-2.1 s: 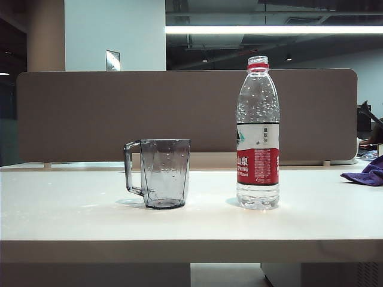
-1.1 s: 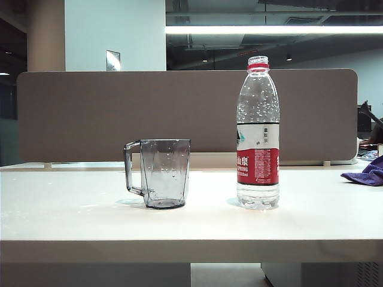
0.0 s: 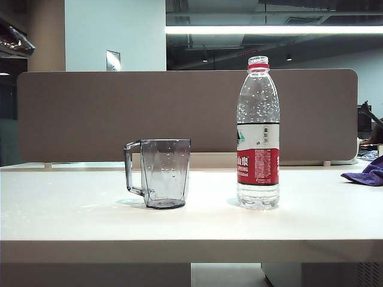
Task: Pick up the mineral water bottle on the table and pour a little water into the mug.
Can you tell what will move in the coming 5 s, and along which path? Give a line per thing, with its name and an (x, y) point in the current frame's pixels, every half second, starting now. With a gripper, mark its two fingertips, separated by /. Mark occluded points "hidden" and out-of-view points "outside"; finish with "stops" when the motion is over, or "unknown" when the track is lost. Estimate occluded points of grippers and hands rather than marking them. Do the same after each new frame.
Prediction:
clear water bottle with red label: (259, 134) (259, 134) (259, 134) (259, 134) (259, 134) (259, 134) (259, 134) (259, 134) (257, 134) (253, 127) (244, 114)
robot's left gripper: (27, 52)/(27, 52) (2, 59)/(2, 59) outside stops
robot's right gripper: outside outside outside (374, 86)/outside (295, 145)/(321, 146) (273, 131)/(321, 139) (258, 145)/(301, 153) (237, 150)/(276, 157) (233, 151)/(260, 154) (242, 145)/(262, 142) (237, 137)/(254, 127)

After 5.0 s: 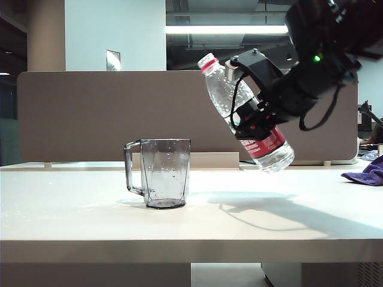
clear water bottle with red label: (243, 114) (246, 120) (245, 122) (238, 116) (235, 112) (239, 106) (234, 114) (222, 109) (220, 106) (233, 122) (231, 131)
robot's right gripper: (238, 136)/(254, 127) (251, 141)/(260, 124) (254, 141)/(256, 121) (240, 128)/(239, 107) (248, 127)/(244, 105) (251, 117)/(246, 95) (248, 128)/(250, 106) (209, 130)/(227, 121) (207, 129)/(229, 128) (216, 142)/(239, 144) (213, 151)/(236, 153)

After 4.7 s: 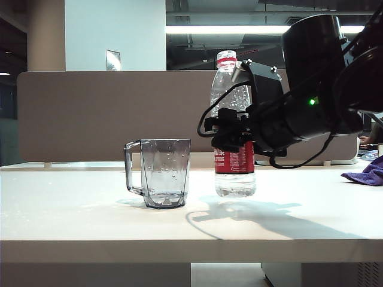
clear water bottle with red label: (232, 125) (230, 134) (226, 134) stops
robot's right gripper: (214, 143)/(237, 146) (212, 152)/(236, 155) (201, 163)/(242, 168) (210, 154)/(252, 160) (266, 147)/(291, 150) (312, 146)/(313, 147) (351, 184)/(353, 185) outside outside outside outside

